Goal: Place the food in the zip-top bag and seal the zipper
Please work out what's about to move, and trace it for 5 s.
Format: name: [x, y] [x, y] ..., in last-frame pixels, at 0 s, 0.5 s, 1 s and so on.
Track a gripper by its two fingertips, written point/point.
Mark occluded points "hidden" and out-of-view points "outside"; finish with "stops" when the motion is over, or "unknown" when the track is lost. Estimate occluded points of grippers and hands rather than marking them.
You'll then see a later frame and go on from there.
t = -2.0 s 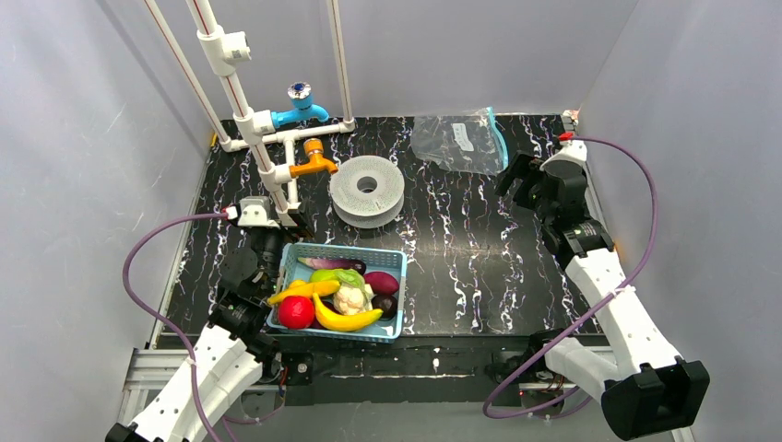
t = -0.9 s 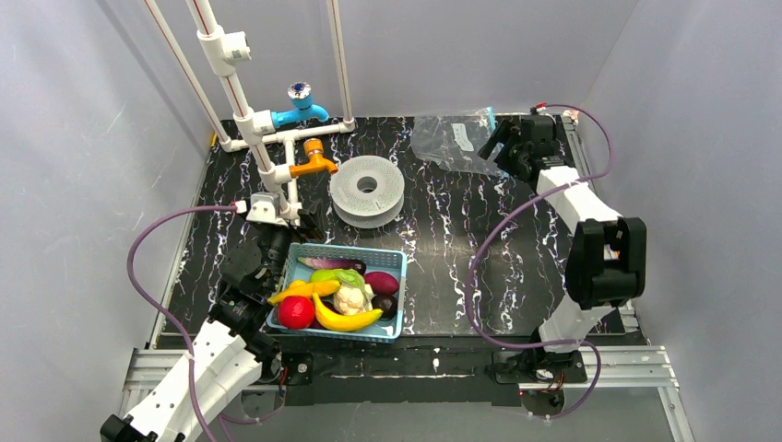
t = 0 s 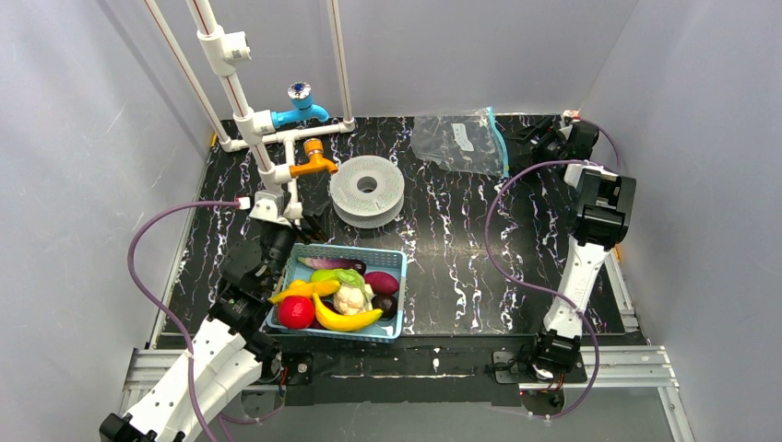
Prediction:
clear zip-top bag with blue zipper: [461, 142] [456, 143] [455, 143] [455, 143] [453, 147] [449, 155] [449, 165] [461, 211] [478, 219] [444, 231] [429, 232]
robot's left gripper: [290, 191]/[328, 201] [292, 191]/[329, 201] [293, 191]/[331, 201] [294, 191]/[332, 201] [294, 191]/[332, 201] [295, 191]/[332, 201] [301, 192]/[337, 202] [351, 198]/[379, 218] [390, 200]/[415, 222] [386, 214]/[412, 229] [387, 221]/[413, 230]
robot's right gripper: [508, 133]/[513, 155] [507, 133]/[506, 148] [506, 126]/[506, 144] [499, 132]/[500, 148] [485, 142]/[486, 150] [475, 158]/[475, 158] [479, 179]/[479, 179] [481, 211]/[481, 211] [504, 203]/[504, 203] [443, 256]/[443, 256] [421, 248]/[421, 248]

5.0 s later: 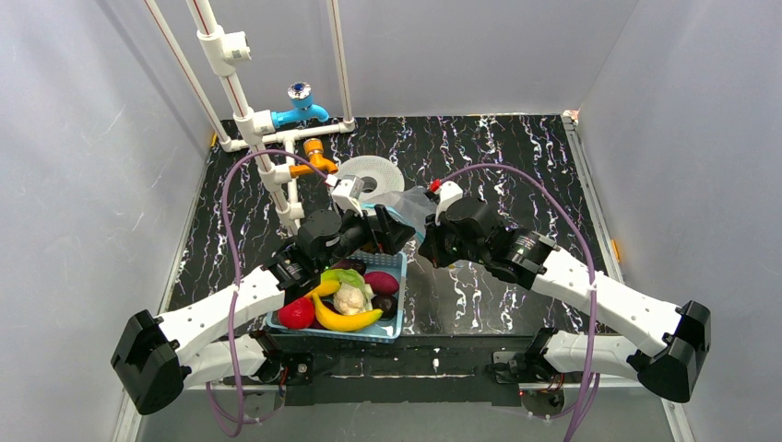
robot's right gripper: [420, 249]/[420, 249] [420, 248]/[420, 248] [416, 250]/[416, 250] [414, 252]/[414, 252] [414, 251]/[414, 251] [412, 253]/[412, 253] [406, 255]/[406, 255] [396, 258]/[418, 247] [406, 241]/[426, 234] [399, 245]/[419, 238] [417, 238]/[417, 238]

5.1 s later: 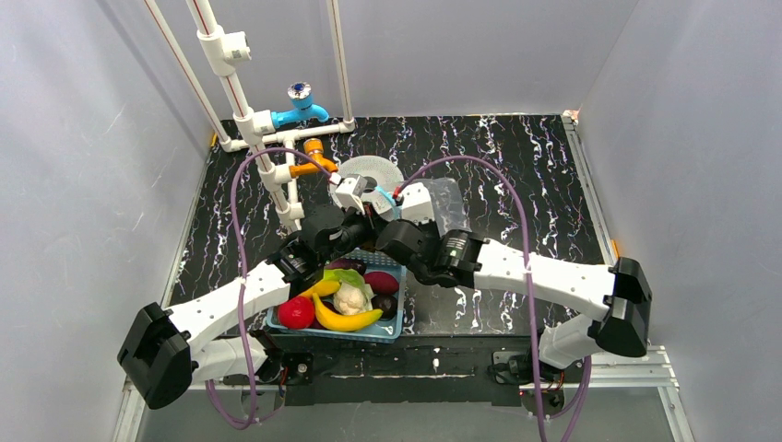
clear zip-top bag with blue zipper: [429, 230] [445, 229] [437, 236] [447, 242] [458, 242] [435, 242] [433, 242] [429, 243] [430, 245] [428, 256] [440, 259]
red apple: [296, 311] [296, 311] [296, 311] [296, 311] [296, 311] [296, 311] [296, 311] [300, 309] [369, 274] [408, 267] [408, 271]
robot's left gripper: [399, 226]/[399, 226] [402, 233]/[402, 233] [380, 253]/[401, 254] [326, 277]/[353, 274] [269, 306]/[305, 286] [281, 322]/[311, 296] [285, 328]/[310, 300] [288, 316]/[308, 294] [357, 257]/[372, 253] [403, 259]/[417, 259] [397, 273]/[414, 269]
robot's right gripper: [419, 238]/[419, 238] [437, 229]/[437, 229] [443, 243]/[443, 243] [459, 249]/[459, 249] [455, 248]/[455, 248] [439, 252]/[439, 252] [437, 252]/[437, 252] [434, 254]/[434, 254] [429, 259]/[429, 259] [432, 260]/[432, 260] [422, 261]/[422, 261]

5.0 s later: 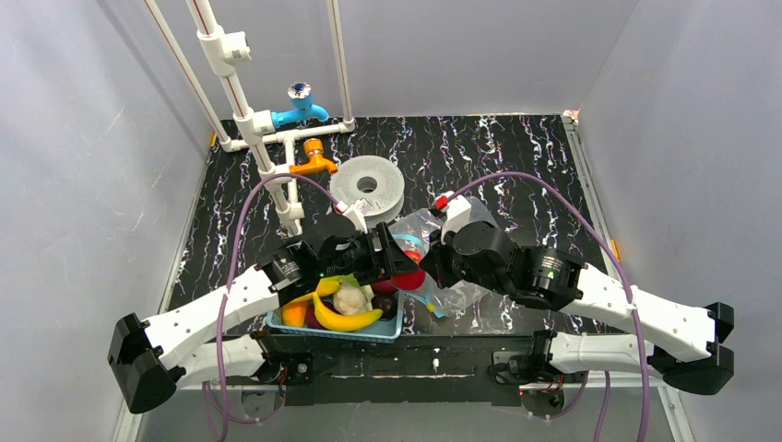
clear zip-top bag with blue zipper: [440, 259] [438, 259] [432, 262] [436, 260] [436, 260] [436, 260] [436, 260] [432, 263] [427, 268] [420, 273] [419, 277]
red apple: [408, 271] [422, 268] [448, 272] [453, 272] [453, 272] [453, 272] [453, 272] [448, 276] [441, 282] [433, 297] [435, 304]
yellow banana: [346, 317] [346, 317] [346, 317] [346, 317] [346, 317] [346, 318] [347, 318] [369, 298] [396, 276] [403, 261] [400, 259]
robot's left gripper: [398, 274]/[416, 269] [392, 272]/[415, 268] [359, 272]/[383, 272] [311, 307]/[336, 294] [315, 313]/[332, 304] [315, 315]/[332, 306] [320, 306]/[329, 302] [332, 259]/[340, 259] [387, 227]/[393, 233] [389, 220]/[396, 226] [383, 218]/[396, 228]

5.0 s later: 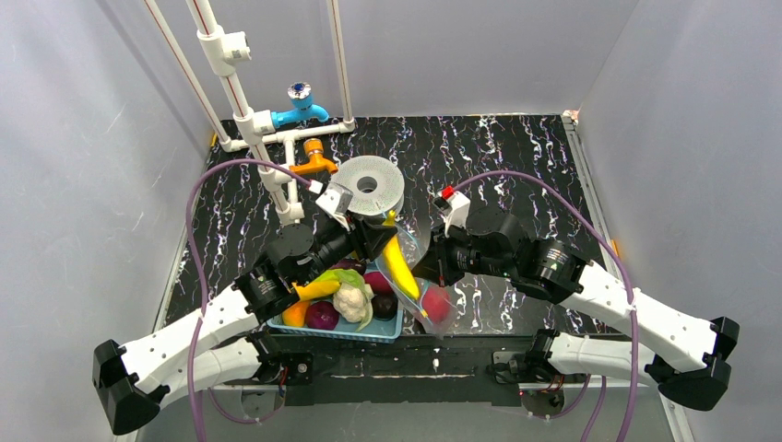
clear zip-top bag with blue zipper: [419, 277] [419, 272] [423, 268] [429, 265] stops
yellow banana: [400, 259] [412, 269] [417, 270] [423, 269] stops
golden yellow banana: [304, 291] [304, 291] [304, 291] [304, 291] [305, 291] [308, 292] [309, 289] [313, 284] [316, 260] [415, 247] [428, 248]
robot's left gripper: [386, 219]/[394, 226] [373, 220]/[395, 233] [330, 252]/[357, 257] [302, 295]/[328, 281] [310, 307]/[320, 281] [304, 313]/[311, 292] [310, 301]/[315, 284] [306, 291]/[309, 281] [337, 254]/[341, 247] [422, 246]/[427, 245] [420, 250]/[423, 246]
robot's right gripper: [413, 271]/[413, 271] [417, 264]/[417, 264] [429, 257]/[429, 257] stops

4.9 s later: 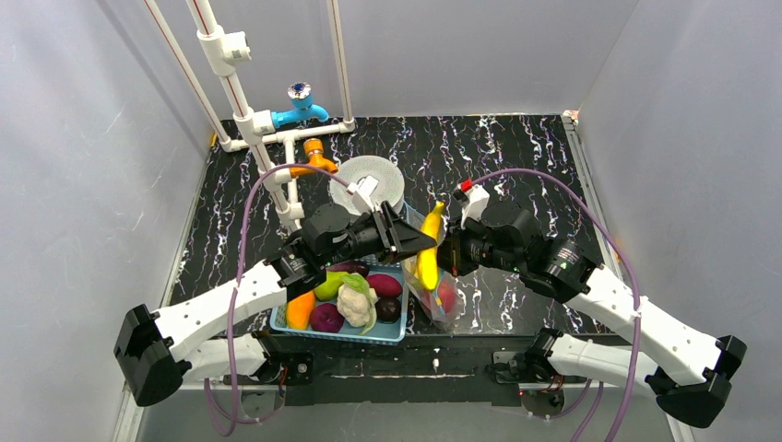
clear zip-top bag with blue zipper: [431, 266] [435, 267] [431, 269] [428, 270] [425, 271] [424, 271] [433, 266] [447, 250] [446, 263] stops
red apple: [441, 294] [450, 294] [445, 293] [446, 293] [448, 293] [448, 293] [452, 290] [462, 276] [465, 287] stops
yellow banana: [423, 269] [431, 270] [427, 268] [428, 267] [426, 269] [425, 269] [429, 267] [442, 248] [438, 263] stops
golden yellow banana: [429, 247] [420, 254] [413, 252] [411, 254] [415, 267] [417, 272] [422, 269] [439, 252] [435, 265] stops
robot's left gripper: [430, 246]/[434, 244] [419, 247]/[423, 237] [409, 247]/[422, 228] [391, 246]/[414, 222] [385, 240]/[409, 227] [371, 260]/[393, 252] [421, 251]/[421, 251] [429, 243]/[429, 243] [415, 254]/[425, 251] [337, 271]/[359, 266] [309, 300]/[333, 294]
robot's right gripper: [429, 258]/[429, 258] [428, 256]/[428, 256] [428, 256]/[428, 256] [428, 256]/[428, 256] [427, 256]/[427, 256] [427, 256]/[427, 256] [433, 253]/[433, 253] [448, 245]/[448, 245] stops

